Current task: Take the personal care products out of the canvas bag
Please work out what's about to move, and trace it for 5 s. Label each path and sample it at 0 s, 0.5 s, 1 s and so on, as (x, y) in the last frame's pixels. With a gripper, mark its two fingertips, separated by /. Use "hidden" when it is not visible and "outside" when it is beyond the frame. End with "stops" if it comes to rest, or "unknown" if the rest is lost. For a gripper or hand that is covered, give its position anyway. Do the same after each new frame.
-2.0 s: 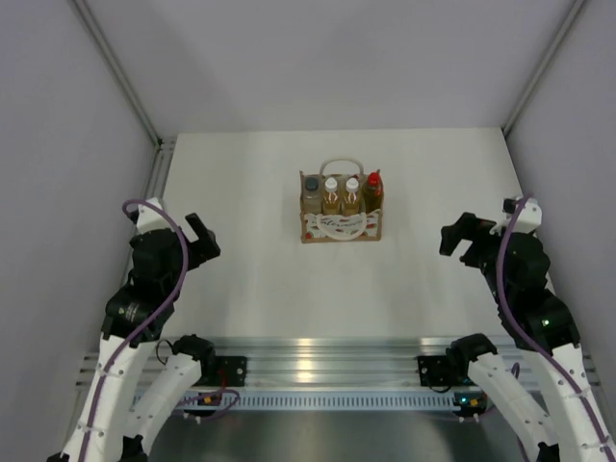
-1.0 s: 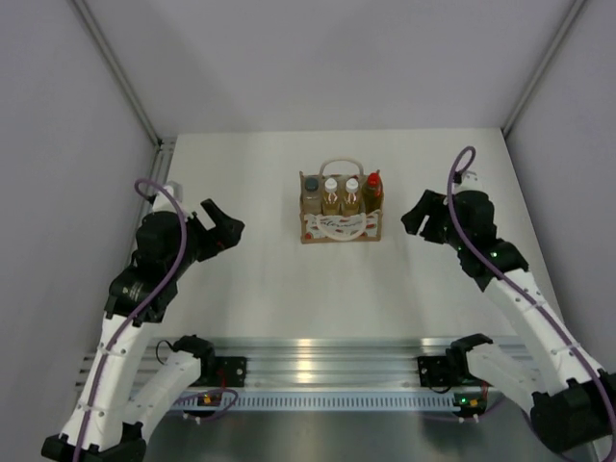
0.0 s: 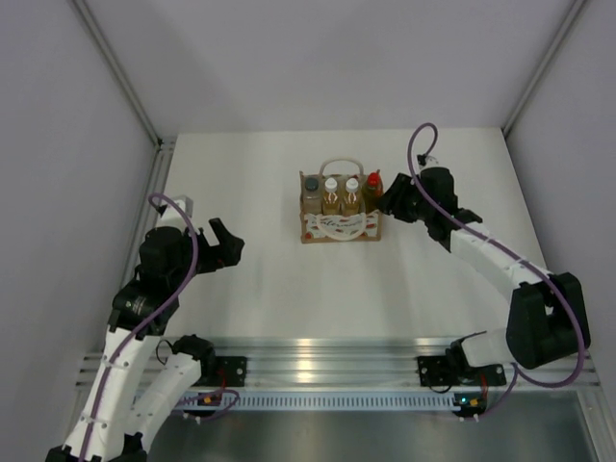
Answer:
left gripper: (185, 228)/(214, 219) (190, 222)/(219, 213) (225, 193)/(252, 185) (285, 178)/(317, 177) (345, 163)/(382, 169) (356, 165)/(391, 174) (361, 168)/(389, 178) (364, 173)/(382, 179) stops

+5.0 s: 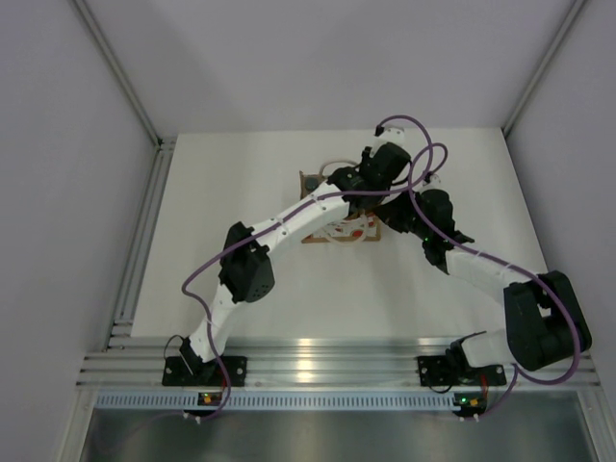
yellow bottle with red cap: hidden (371, 193) (367, 182) (358, 166) (303, 163) (223, 181) (221, 215) (224, 216) (225, 221) stops
left gripper: (366, 172)/(382, 178) (365, 165)/(381, 170) (360, 150)/(377, 154) (348, 135)/(366, 137) (288, 134)/(305, 133) (203, 158)/(219, 153) (202, 194)/(218, 189) (206, 195)/(222, 190) (203, 200)/(224, 192) (202, 197)/(245, 181) (271, 175)/(316, 172)

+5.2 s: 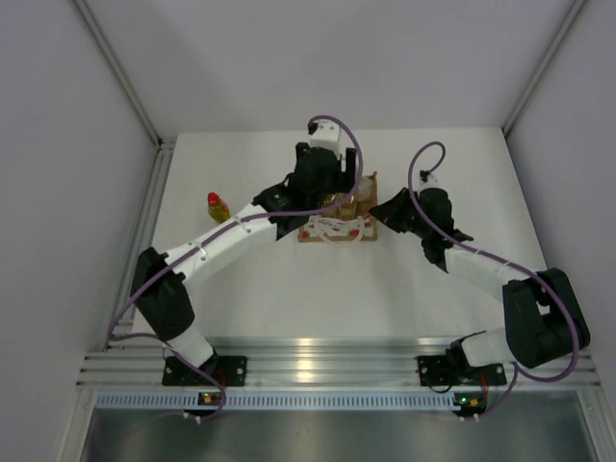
amber bottle with white cap: (347, 204) hidden hidden hidden hidden hidden hidden hidden hidden (283, 165) (267, 182)
left gripper: (304, 165)/(349, 167) (330, 175)/(370, 181) (335, 180)/(365, 185) (337, 181)/(361, 185) (338, 182)/(358, 185) (340, 182)/(355, 185) (337, 172)/(352, 175) (333, 161)/(349, 164) (324, 150)/(341, 152) (287, 144)/(304, 143) (254, 164)/(270, 160)

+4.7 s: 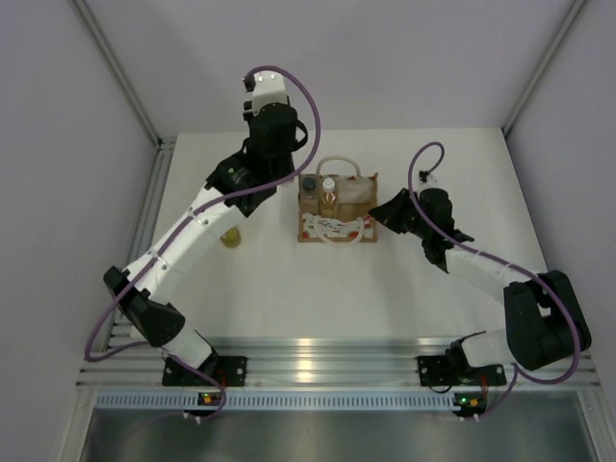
amber bottle with white cap: (283, 165) (256, 194) hidden hidden hidden hidden (256, 198) stops
left gripper: (270, 143)/(287, 141) (244, 178)/(259, 173) (241, 180)/(261, 174) (239, 182)/(264, 175) (239, 182)/(273, 173) (263, 175)/(302, 169) (287, 167)/(330, 167) (300, 172)/(339, 174) (311, 176)/(347, 181) (314, 179)/(344, 184) (320, 181)/(337, 185)

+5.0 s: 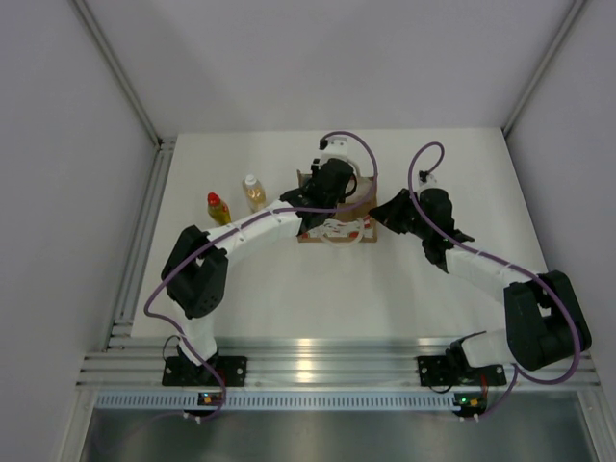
amber bottle with white cap: hidden hidden (330, 195) (321, 199) (301, 212) (281, 225) (272, 238) (274, 246) stops
left gripper: (321, 181)/(336, 185) (321, 180)/(337, 183) (322, 175)/(338, 178) (314, 174)/(329, 178) (291, 188)/(307, 190) (269, 201)/(285, 202) (258, 216)/(274, 215) (262, 225)/(277, 223) (257, 228)/(281, 225) (250, 221)/(292, 215) (265, 201)/(308, 199)

